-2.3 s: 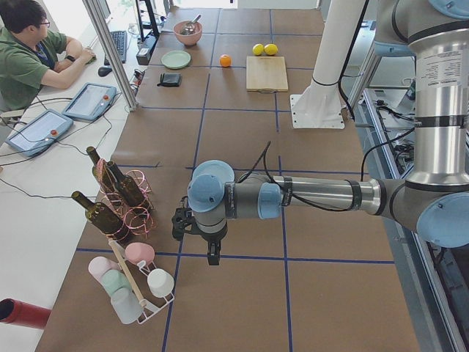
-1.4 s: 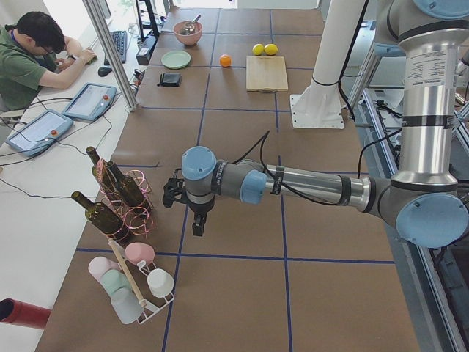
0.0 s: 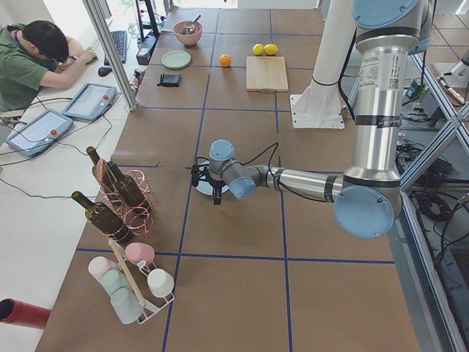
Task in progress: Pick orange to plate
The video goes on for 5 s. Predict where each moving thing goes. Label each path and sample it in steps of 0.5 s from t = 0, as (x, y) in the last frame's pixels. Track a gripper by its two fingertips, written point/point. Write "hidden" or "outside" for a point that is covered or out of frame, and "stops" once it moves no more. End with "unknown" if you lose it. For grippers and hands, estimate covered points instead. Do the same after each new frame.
light blue plate: (213, 177) (213, 177) (213, 177) (212, 168) (212, 145) (212, 123) (215, 112) (221, 111) (227, 110) stops
robot's left gripper: (216, 203)/(216, 186) (215, 201)/(215, 188) (215, 199)/(215, 189) (216, 193)/(216, 193) (212, 181)/(212, 181) (206, 141)/(205, 141) (226, 116)/(226, 116) (231, 114)/(231, 114) (232, 118)/(230, 113) (225, 124)/(219, 110) (219, 125)/(214, 110)
robot's right gripper: (225, 2)/outside (225, 2)/outside (225, 1)/outside (225, 1)/outside (225, 1)/outside (225, 1)/outside (224, 2)/outside (224, 3)/outside (223, 3)/outside (219, 13)/(219, 9) (218, 31)/(219, 25)

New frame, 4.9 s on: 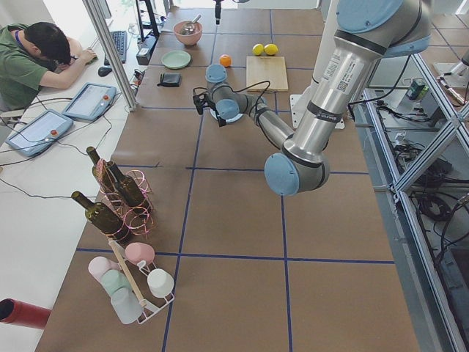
orange: (225, 61) (225, 61) (225, 61) (225, 61) (225, 61) (225, 61) (225, 63) (225, 72) (225, 81) hidden hidden
robot's left gripper: (221, 125)/(215, 111) (206, 125)/(202, 110) (193, 133)/(192, 117) (193, 136)/(191, 119) (193, 136)/(191, 120) (193, 137)/(191, 121) (193, 137)/(191, 121) (193, 145)/(194, 128) (190, 161)/(194, 144) (190, 171)/(195, 154) (190, 174)/(196, 156)
robot's right gripper: (218, 25)/(219, 20) (220, 44)/(221, 38) (224, 57)/(224, 49) (224, 62)/(223, 54) (223, 64)/(222, 56) (224, 64)/(223, 57) (224, 60)/(223, 53) (221, 68)/(222, 63) (220, 90)/(222, 84) (223, 105)/(226, 98) (223, 107)/(226, 97)

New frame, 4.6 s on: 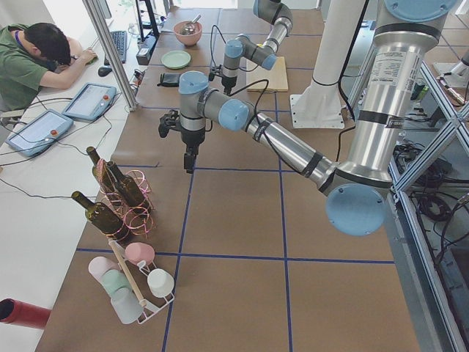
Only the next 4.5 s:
robot's left gripper: (190, 171)/(195, 154) (191, 174)/(196, 156) (192, 182)/(199, 164) (188, 206)/(197, 184) (191, 219)/(199, 195) (196, 234)/(205, 210) (211, 259)/(218, 233) (216, 263)/(223, 236) stops
robot's right gripper: (224, 106)/(226, 98) (222, 106)/(225, 96) (209, 80)/(212, 72) (205, 41)/(205, 34) (213, 17)/(211, 11) (225, 11)/(224, 5) (226, 8)/(225, 3) (228, 6)/(227, 1) stops

